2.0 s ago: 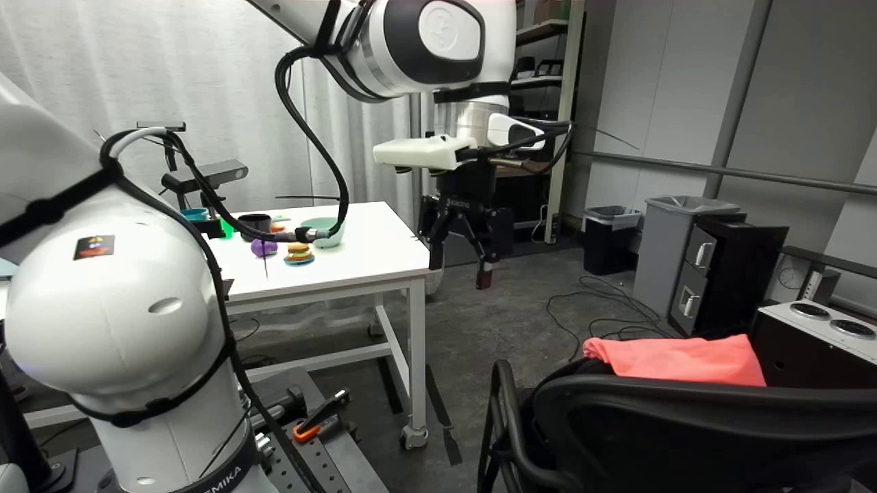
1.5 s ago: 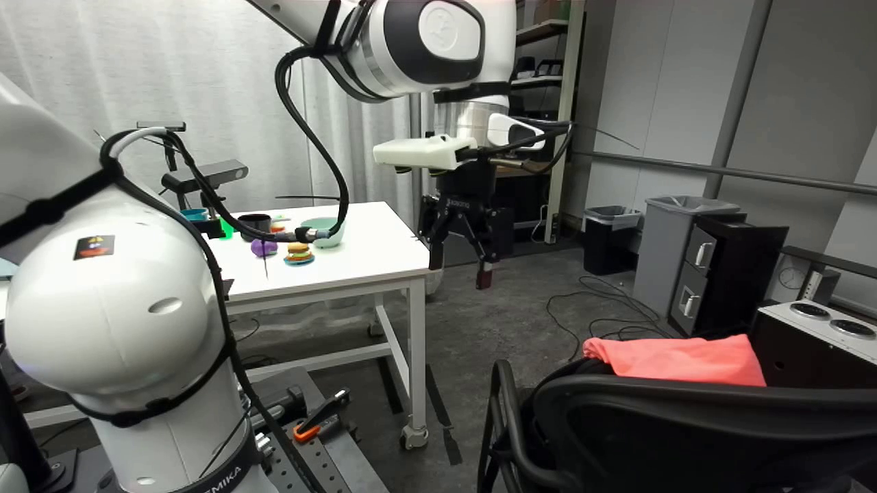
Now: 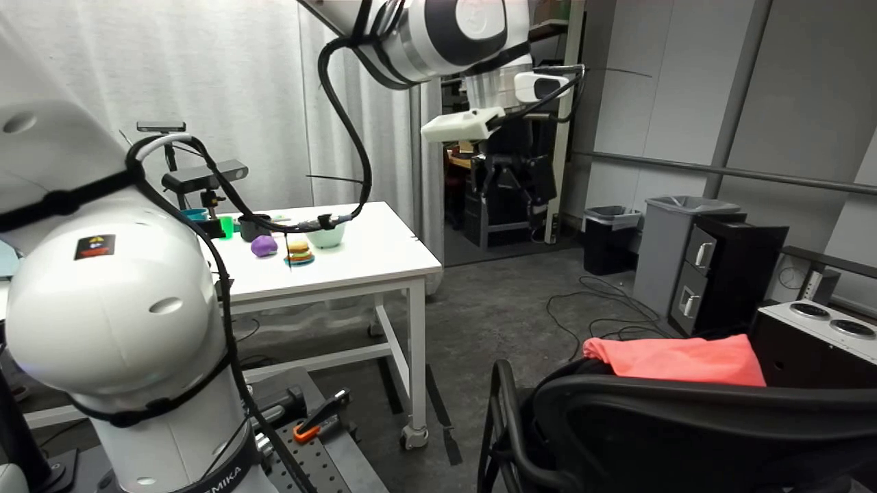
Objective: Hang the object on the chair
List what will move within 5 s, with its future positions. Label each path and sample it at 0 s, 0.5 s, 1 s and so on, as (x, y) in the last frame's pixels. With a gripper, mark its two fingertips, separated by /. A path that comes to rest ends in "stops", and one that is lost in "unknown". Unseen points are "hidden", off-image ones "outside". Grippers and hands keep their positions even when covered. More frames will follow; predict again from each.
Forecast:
gripper: (535, 228)/(496, 219) (556, 215)/(518, 207) (578, 220)/(538, 213) (689, 254)/(635, 239) (652, 282)/(612, 265) (655, 280)/(616, 264) (696, 314)/(650, 294) (739, 362)/(685, 336) (734, 368)/(699, 350) (717, 362)/(712, 360) (738, 346)/(735, 344)

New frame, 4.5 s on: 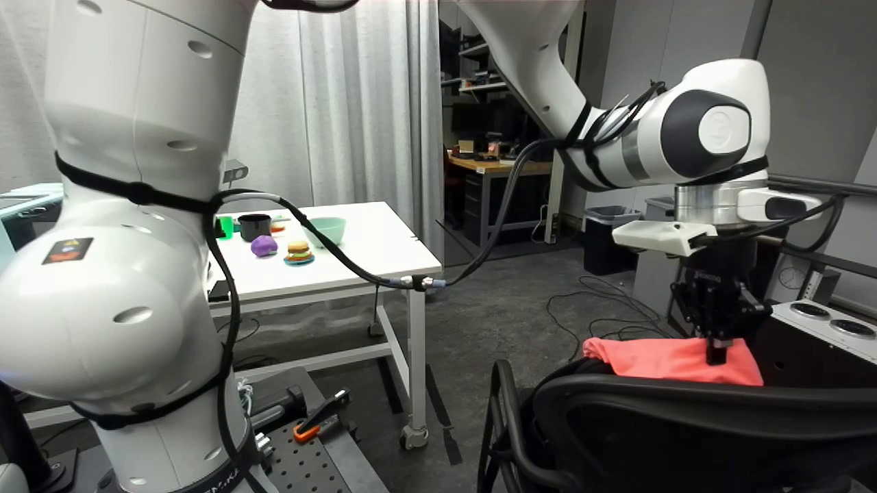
coral pink cloth: (677, 368) (688, 367) (687, 368) (685, 368) (686, 368) (688, 368) (687, 348) (687, 326) (686, 322) (658, 331) (642, 336)
gripper: (717, 363)/(711, 360) (737, 346)/(734, 345) (751, 352)/(748, 351) (721, 353)/(718, 351) (722, 353)/(719, 352) (731, 353)/(728, 352) (730, 267)/(727, 266) (745, 247)/(742, 247) (755, 256)/(752, 256) (665, 268)/(664, 268) (667, 268)/(665, 268)

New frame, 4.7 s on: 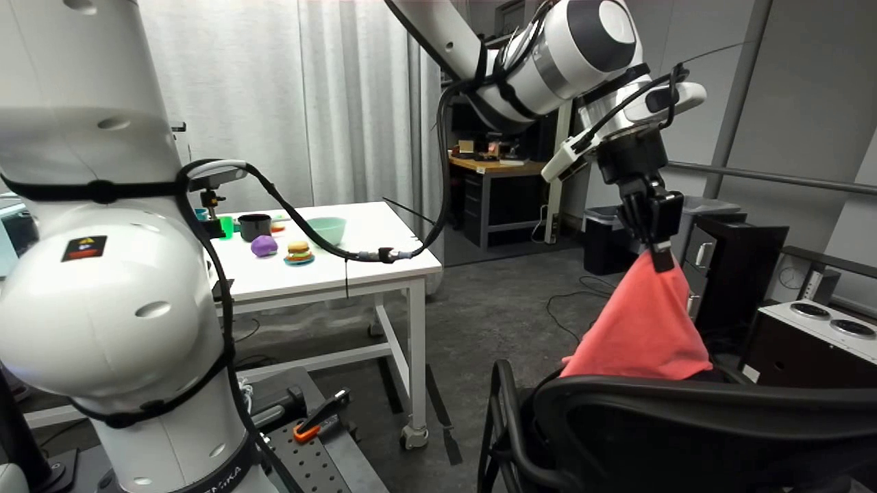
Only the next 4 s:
coral pink cloth: (641, 336) (646, 335) (699, 329) (799, 383) (813, 416) (808, 417) (797, 421) stops
gripper: (666, 268)/(665, 268) (670, 268)/(668, 268) (780, 251)/(777, 251) outside outside outside outside outside outside

